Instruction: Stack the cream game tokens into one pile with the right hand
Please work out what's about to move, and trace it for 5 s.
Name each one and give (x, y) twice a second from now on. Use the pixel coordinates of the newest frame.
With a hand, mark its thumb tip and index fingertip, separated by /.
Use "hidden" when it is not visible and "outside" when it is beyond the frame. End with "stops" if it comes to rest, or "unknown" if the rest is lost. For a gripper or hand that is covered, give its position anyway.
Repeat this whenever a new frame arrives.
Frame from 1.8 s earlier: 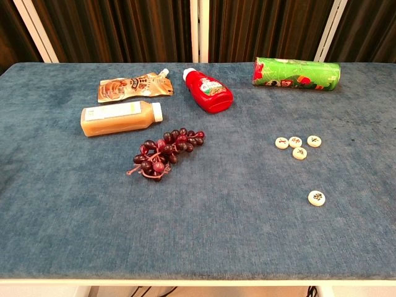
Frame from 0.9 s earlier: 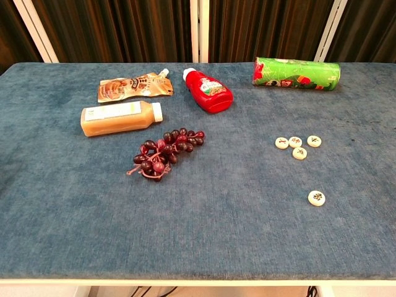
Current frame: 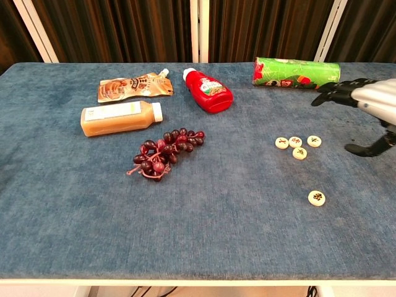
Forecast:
cream token with red cross-like character: (282, 143) (282, 143) (282, 143) (282, 143) (282, 142) (289, 122) (329, 148) (326, 172) (323, 190) (322, 193) (320, 194)
right robot hand: (345, 147)/(312, 105) (309, 149)/(288, 119) (286, 151)/(275, 131) (284, 151)/(277, 137) (283, 148)/(279, 137) (291, 129)/(285, 118) (333, 155)/(321, 144) (331, 179)/(318, 168) (329, 196)/(315, 186) (327, 200)/(313, 190) (326, 201)/(312, 191)

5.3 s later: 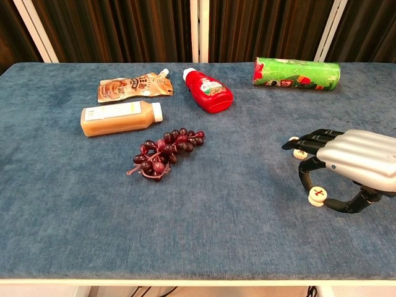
cream token with red 帅 character: (295, 142) (295, 142) (295, 142) (295, 142) (295, 142) (295, 142) (297, 143) (299, 138) (310, 149) (325, 181) (323, 190)
right robot hand: (324, 202)/(310, 192) (325, 202)/(304, 189) (338, 178)/(302, 150) (324, 148)/(298, 123) (308, 146)/(289, 125) (303, 149)/(288, 133) (302, 151)/(292, 139) (302, 144)/(294, 134) (315, 154)/(303, 145) (332, 186)/(316, 177) (330, 195)/(314, 185)

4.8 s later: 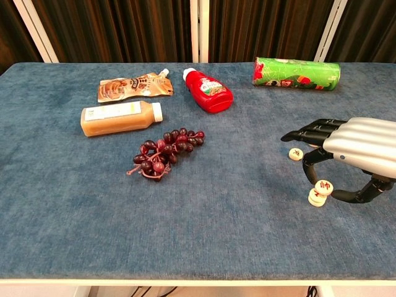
cream token with black character: (296, 154) (296, 154) (296, 154) (296, 154) (296, 154) (296, 154) (297, 154) (303, 156) (318, 158) (326, 172) (326, 184)
right robot hand: (331, 193)/(315, 184) (329, 197)/(312, 187) (329, 197)/(312, 188) (331, 195)/(308, 182) (333, 168)/(308, 149) (309, 162)/(289, 146) (301, 161)/(285, 146) (307, 162)/(298, 151) (324, 163)/(312, 153) (333, 177)/(320, 167) (334, 189)/(319, 179)

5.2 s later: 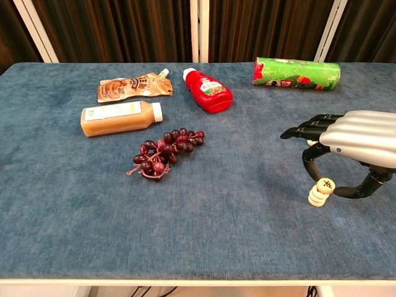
cream token with black character: (314, 141) (314, 141) (314, 141) (314, 141) (314, 141) (314, 141) (315, 142) (315, 142) (316, 141) (318, 143) (323, 169)
right robot hand: (334, 191)/(318, 181) (331, 193)/(316, 182) (332, 192)/(313, 180) (336, 180)/(310, 165) (340, 139)/(318, 121) (328, 145)/(311, 127) (324, 149)/(313, 135) (320, 149)/(311, 138) (320, 147)/(312, 136) (323, 149)/(312, 138) (329, 175)/(315, 165)

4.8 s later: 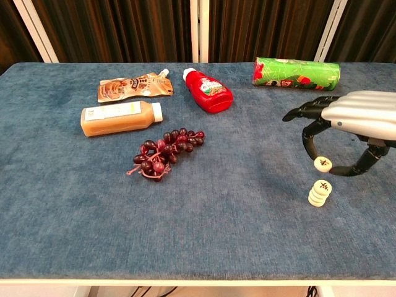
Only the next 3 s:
cream token with black character: (323, 164) (322, 178) (326, 180) (325, 183) stops
right robot hand: (329, 170)/(315, 160) (330, 183)/(315, 173) (334, 186)/(319, 175) (332, 188)/(317, 178) (332, 187)/(310, 174) (358, 161)/(327, 135) (395, 123)/(359, 79)

